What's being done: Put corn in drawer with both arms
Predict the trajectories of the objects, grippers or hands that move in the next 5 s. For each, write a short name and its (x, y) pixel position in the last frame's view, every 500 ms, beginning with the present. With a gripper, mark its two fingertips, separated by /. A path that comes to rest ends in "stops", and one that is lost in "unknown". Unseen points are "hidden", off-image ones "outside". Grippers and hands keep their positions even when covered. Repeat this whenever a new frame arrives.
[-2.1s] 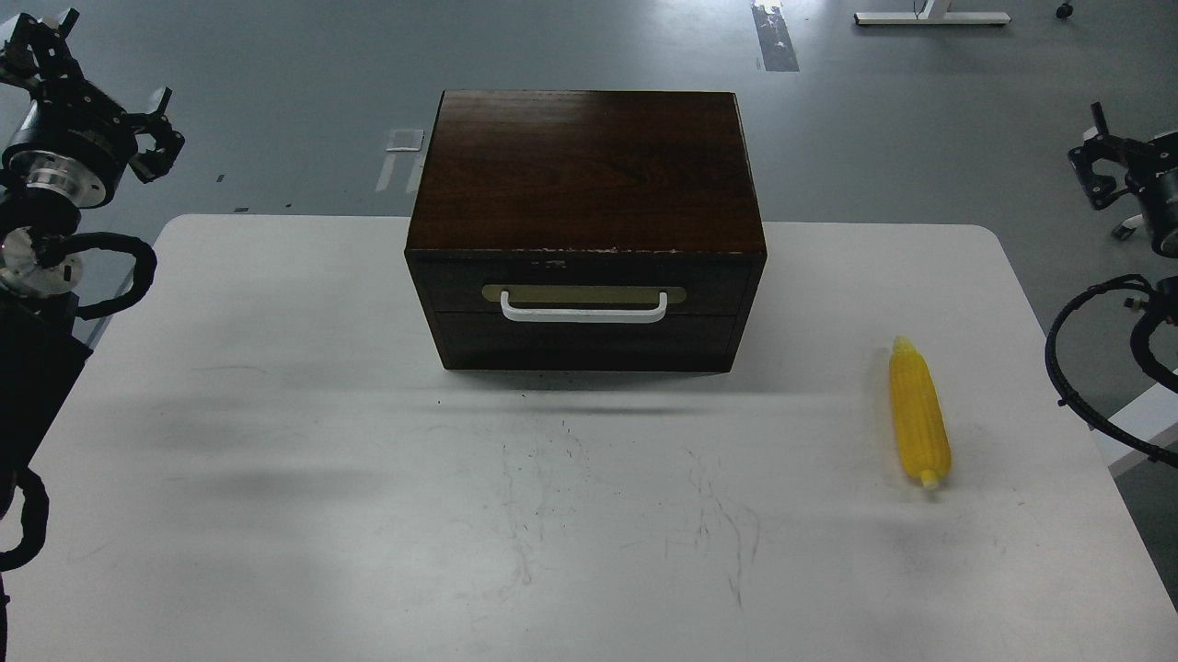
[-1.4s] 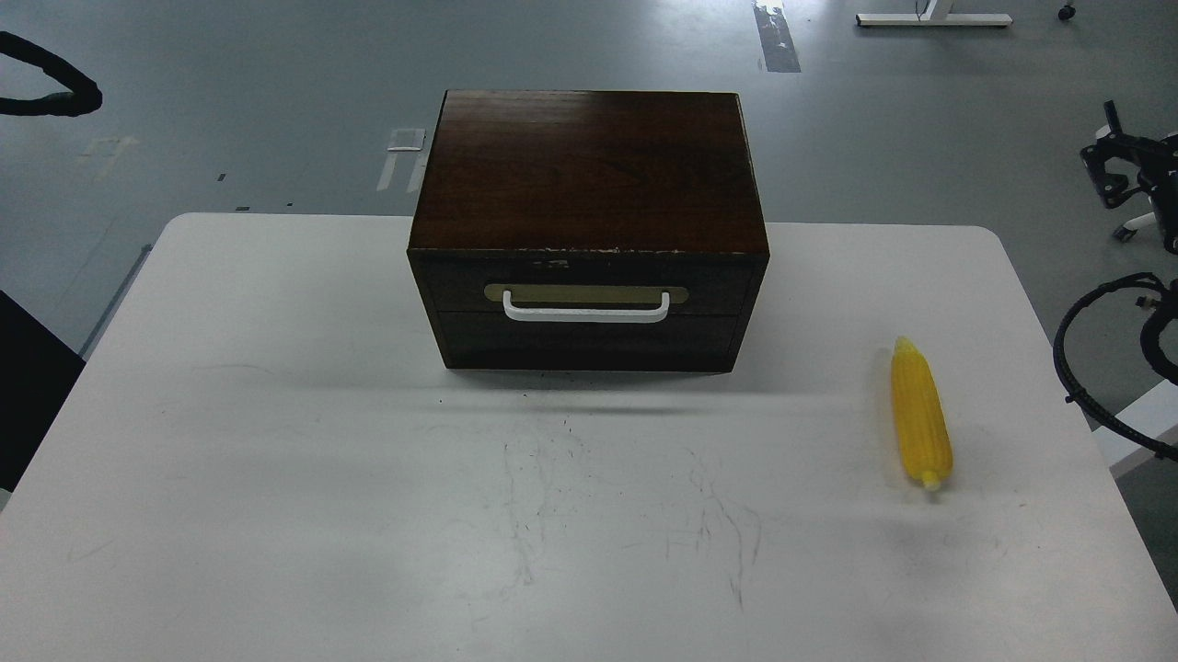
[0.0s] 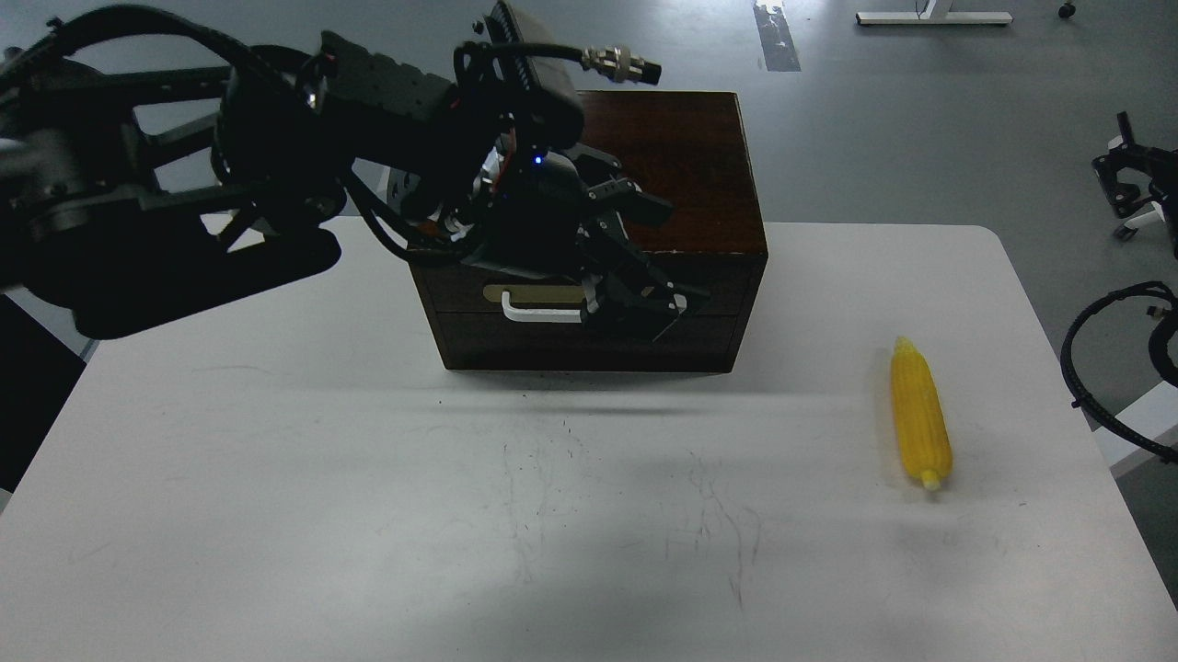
dark wooden drawer with white handle: (585, 287) (585, 287) (585, 287) (585, 287) (587, 292) (591, 306) (588, 320) stops
robot's left gripper: (707, 300)/(672, 220) (607, 361)/(587, 286) (576, 373)/(556, 304) (579, 377)/(560, 310) (586, 384)/(574, 337) (609, 411)/(600, 364) (619, 426)/(612, 380) (634, 425)/(627, 378) (623, 417)/(615, 371) stops
robot's right gripper: outside/(1131, 113) outside/(1138, 124) outside/(1149, 126) outside/(1162, 125) outside/(1165, 129) outside stops

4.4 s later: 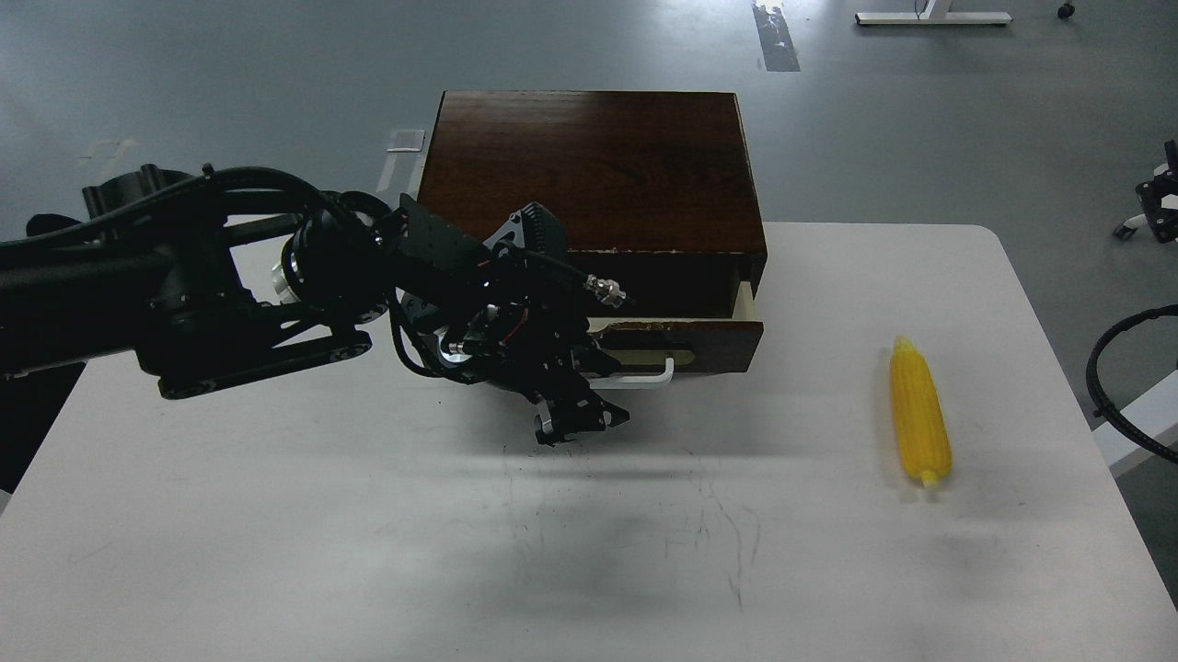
robot's left gripper: (616, 417)/(608, 371) (616, 417)/(608, 370) (613, 410)/(605, 363) (603, 400)/(593, 354) (597, 411)/(588, 366) (599, 422)/(590, 366) (670, 206)/(620, 174) outside/(502, 8) outside outside outside
robot's right gripper: outside outside outside outside outside outside outside (1114, 72)/(1096, 156) (919, 264)/(975, 298) (881, 353)/(940, 369) (899, 395)/(906, 396)

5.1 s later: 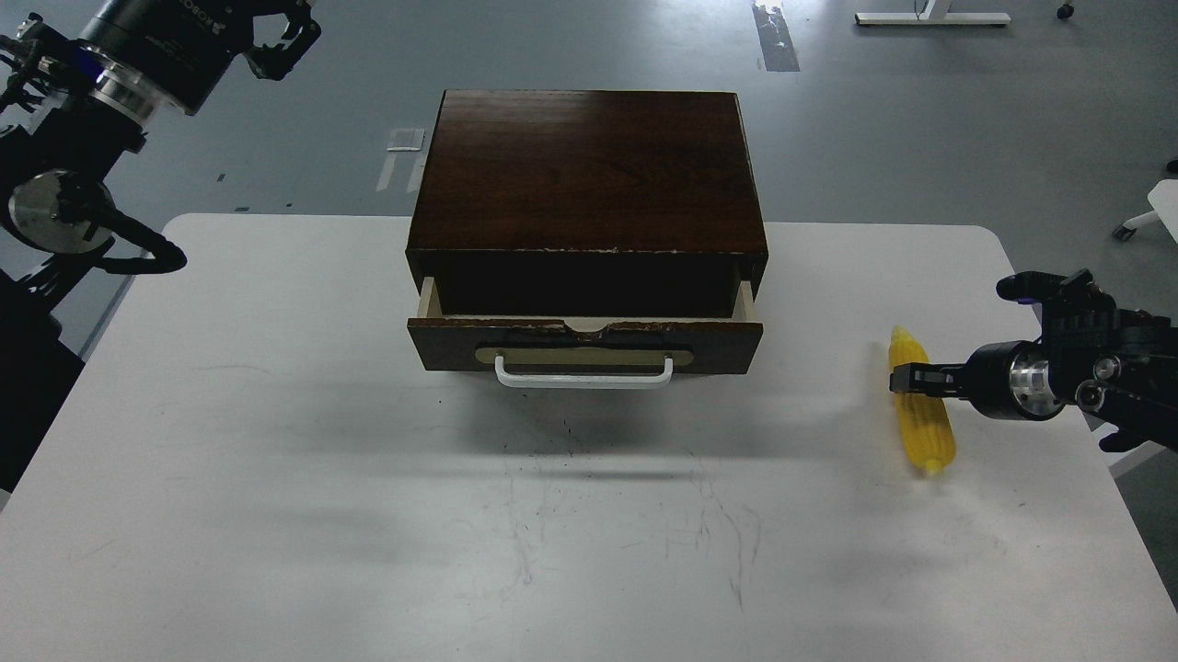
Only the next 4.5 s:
yellow corn cob: (920, 401) (885, 164) (691, 141) (558, 262) (565, 283) hidden hidden hidden hidden (572, 267)
robot's left gripper: outside outside outside outside outside outside outside outside outside/(229, 70) (138, 26)/(232, 91)
robot's right gripper: (903, 386)/(906, 386) (875, 120)/(875, 120) (646, 123)/(646, 123) (541, 278)/(541, 278) (548, 317)/(554, 255) (552, 319)/(560, 243) (618, 85)/(684, 41) outside outside/(990, 27) (1121, 104)/(1020, 153)

